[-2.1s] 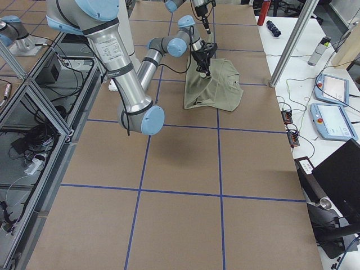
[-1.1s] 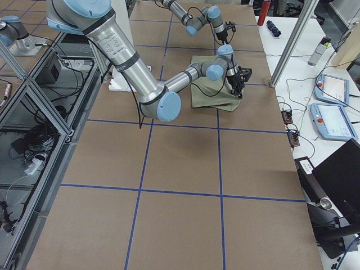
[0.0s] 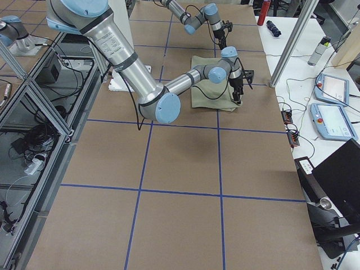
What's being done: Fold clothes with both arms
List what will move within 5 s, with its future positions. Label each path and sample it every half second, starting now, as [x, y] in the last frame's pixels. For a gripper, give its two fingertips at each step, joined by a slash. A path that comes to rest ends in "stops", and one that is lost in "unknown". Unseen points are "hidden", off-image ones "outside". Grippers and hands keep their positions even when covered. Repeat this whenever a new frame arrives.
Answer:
olive green shirt: [216, 83] [216, 83] [216, 83] [216, 83] [216, 83] [216, 83] [216, 78] [216, 73] [220, 70] [227, 69] [231, 68]
robot's left gripper: [226, 51]/[226, 54] [209, 44]/[207, 48] [194, 54]/[195, 57] [193, 57]/[194, 59] [194, 58]/[194, 60] [194, 59]/[194, 60] [195, 57]/[195, 57] [209, 47]/[209, 47] [232, 43]/[232, 43] [245, 44]/[245, 44] [241, 36]/[240, 41]
robot's right gripper: [242, 96]/[239, 104] [238, 90]/[236, 101] [237, 90]/[235, 101] [237, 90]/[235, 101] [237, 90]/[235, 101] [237, 91]/[235, 101] [237, 90]/[235, 101] [237, 90]/[235, 101] [236, 88]/[234, 99] [234, 85]/[232, 96] [235, 76]/[231, 87]

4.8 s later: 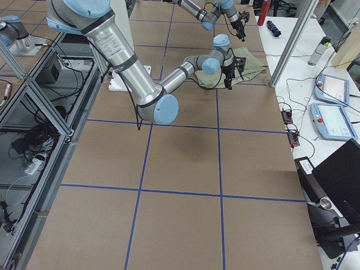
olive green shirt: [231, 68] [231, 68] [231, 68] [230, 68] [230, 68] [230, 68] [229, 70] [220, 80] [217, 82] [215, 84] [214, 84]
robot's left gripper: [245, 39]/[244, 42] [238, 32]/[235, 38] [236, 33]/[234, 38] stops
robot's right gripper: [233, 80]/[230, 91] [237, 74]/[233, 84] [233, 78]/[230, 85] [231, 81]/[228, 88] [230, 83]/[228, 88] [229, 84]/[229, 84] [221, 86]/[221, 86] [204, 93]/[204, 93] [194, 94]/[194, 95] [196, 84]/[195, 93] [188, 80]/[188, 90]

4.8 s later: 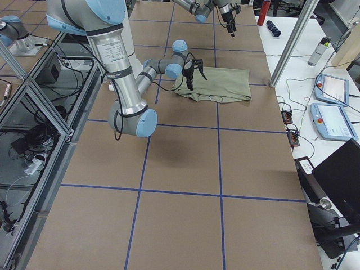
robot's left gripper: [235, 33]/[233, 38] [235, 33]/[233, 38] [234, 33]/[232, 38] [234, 33]/[232, 38] [234, 33]/[232, 38] [234, 33]/[232, 38] [234, 34]/[232, 39] [217, 41]/[217, 43] [192, 53]/[194, 54] [181, 63]/[184, 63] [180, 65]/[182, 66]
robot's right gripper: [192, 80]/[192, 90] [183, 83]/[185, 92] [179, 87]/[181, 93] [182, 90]/[182, 92] [183, 93]/[183, 93] [177, 95]/[177, 95] [178, 88]/[176, 93] [182, 73]/[179, 85] [187, 73]/[181, 85] stops

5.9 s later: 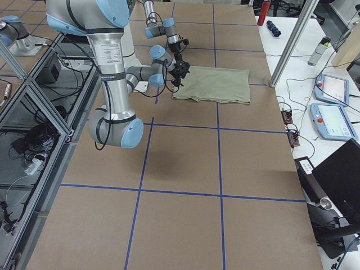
olive green shirt: [212, 84] [212, 84] [212, 84] [212, 84] [211, 83] [209, 81] [207, 79] [197, 77] [195, 77] [199, 78] [201, 78]
robot's left gripper: [180, 68]/[182, 69] [181, 69]/[182, 69] [182, 69]/[182, 69] [182, 68]/[182, 68] [182, 68]/[182, 68] [182, 67]/[182, 67] [177, 57]/[178, 57] [170, 41]/[170, 41] [180, 51]/[180, 51] [197, 53]/[197, 54] [207, 57]/[207, 57]
robot's right gripper: [188, 74]/[183, 86] [188, 75]/[183, 87] [184, 82]/[177, 92] [181, 85]/[174, 94] [182, 85]/[175, 93] [179, 89]/[179, 90] [178, 78]/[178, 79] [170, 66]/[170, 66] [183, 70]/[182, 70] [200, 74]/[199, 75] [210, 77]/[210, 78]

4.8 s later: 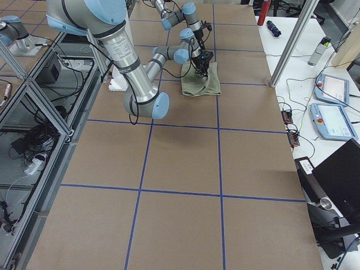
robot's left gripper: [204, 55]/[204, 56] [210, 59]/[210, 59] [215, 52]/[215, 56] [219, 44]/[218, 49] stops
robot's right gripper: [207, 76]/[207, 77] [213, 79]/[213, 80] [218, 72]/[214, 81] [207, 70]/[205, 79] [205, 75]/[205, 83] [208, 76]/[208, 84] [220, 81]/[220, 88] [229, 71]/[229, 79] [220, 70]/[217, 78] [214, 76]/[212, 81] [213, 77]/[211, 81]

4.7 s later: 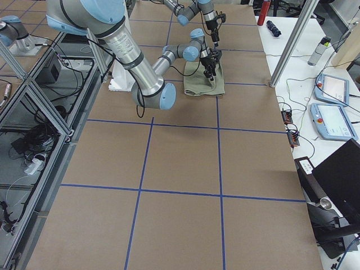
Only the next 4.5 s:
robot's left gripper: [218, 42]/[217, 47] [218, 42]/[217, 47] [218, 42]/[217, 47] [218, 42]/[217, 47] [218, 43]/[217, 47] [216, 46]/[215, 51] [213, 56]/[215, 60] [215, 62]/[218, 65] [217, 65]/[219, 66] [219, 64]/[219, 64]
robot's right gripper: [214, 76]/[211, 81] [212, 77]/[210, 81] [211, 78]/[211, 78] [217, 81]/[217, 81] [223, 87]/[223, 87] [229, 75]/[226, 82] [232, 72]/[229, 82] [232, 73]/[229, 83] stops

